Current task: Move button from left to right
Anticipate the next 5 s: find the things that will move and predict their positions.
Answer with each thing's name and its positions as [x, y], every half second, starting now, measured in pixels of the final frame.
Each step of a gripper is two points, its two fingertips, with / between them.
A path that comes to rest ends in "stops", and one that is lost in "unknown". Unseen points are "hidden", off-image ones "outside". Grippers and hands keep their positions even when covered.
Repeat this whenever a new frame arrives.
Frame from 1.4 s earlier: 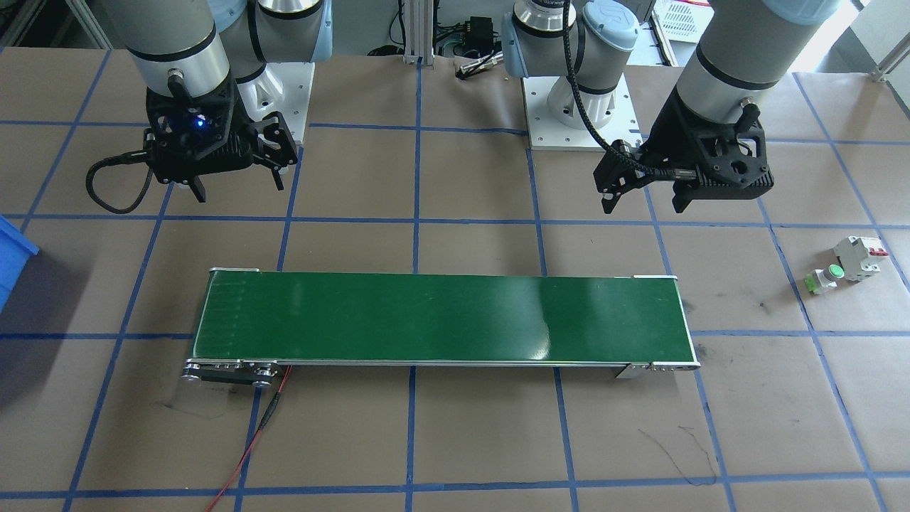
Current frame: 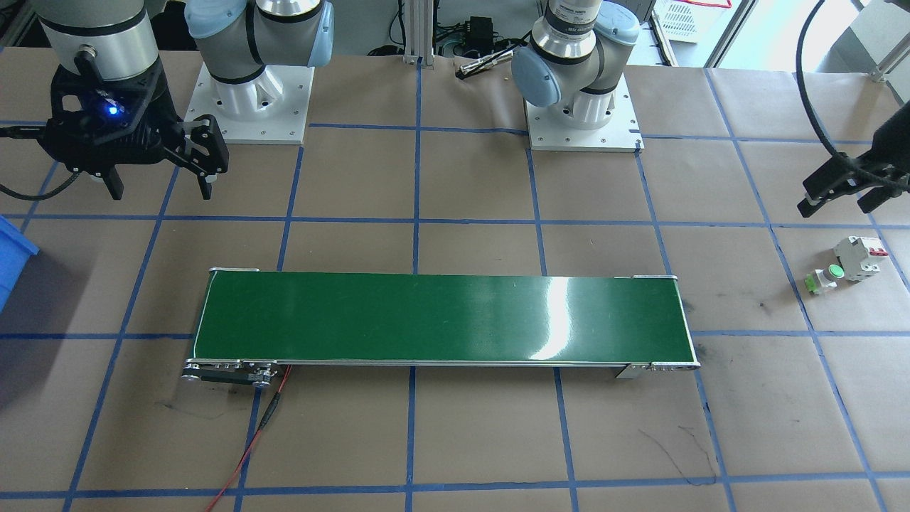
green push button with white body: [822, 280] [822, 280] [822, 280] [822, 280] [822, 280] [822, 280] [822, 280] [819, 281] [783, 294] [748, 306] [714, 317]
left gripper: [117, 199]/[208, 198] [130, 197]/[218, 195] [143, 195]/[227, 191] [152, 194]/[235, 189] stops
right gripper: [805, 216]/[867, 212] [814, 238]/[874, 237] [824, 260]/[880, 261] [827, 277]/[880, 279] [817, 279]/[863, 282] [808, 282]/[847, 284] [811, 282]/[844, 284] [810, 283]/[837, 284] [773, 294]/[801, 296] [736, 306]/[765, 308] [701, 315]/[731, 318]

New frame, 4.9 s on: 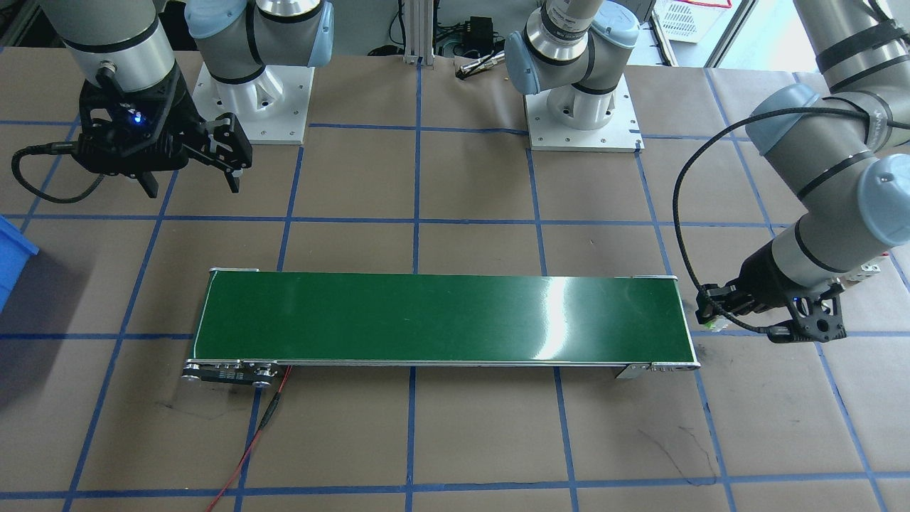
green push button with white body: [717, 317] [695, 314] [673, 310] [652, 307] [622, 305] [591, 304] [558, 304] [527, 304] [498, 304] [468, 303] [437, 303]
left gripper: [152, 198]/[235, 192] [151, 198]/[234, 192] [150, 199]/[233, 193] [149, 199]/[232, 194] [152, 201]/[234, 196] [155, 206]/[237, 201] [158, 216]/[238, 210] [161, 231]/[241, 226] [173, 263]/[251, 257] [186, 295]/[262, 287] [200, 312]/[274, 304]
right gripper: [704, 316]/[734, 319] [683, 310]/[712, 313] [663, 304]/[690, 308] [643, 297]/[671, 301] [641, 253]/[694, 260] [640, 221]/[711, 227] [627, 214]/[698, 215] [598, 213]/[666, 213] stops

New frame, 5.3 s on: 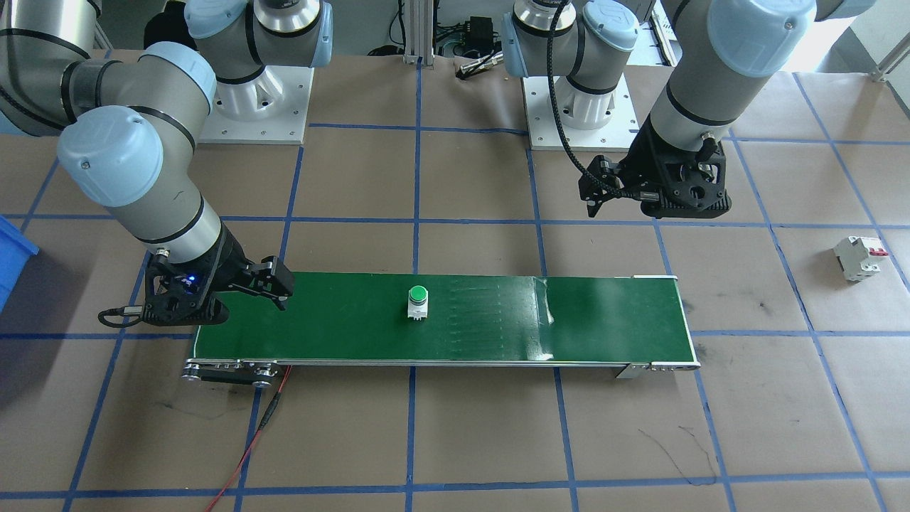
green push button with white body: [418, 303] [387, 303] [357, 303] [326, 303] [288, 305] [220, 313] [152, 322] hidden hidden hidden hidden
left gripper: [209, 317]/[283, 309] [230, 315]/[301, 306] [251, 313]/[318, 304] [272, 312]/[335, 302] [274, 315]/[308, 315] [204, 323]/[239, 323] [134, 331]/[170, 331] outside outside outside outside

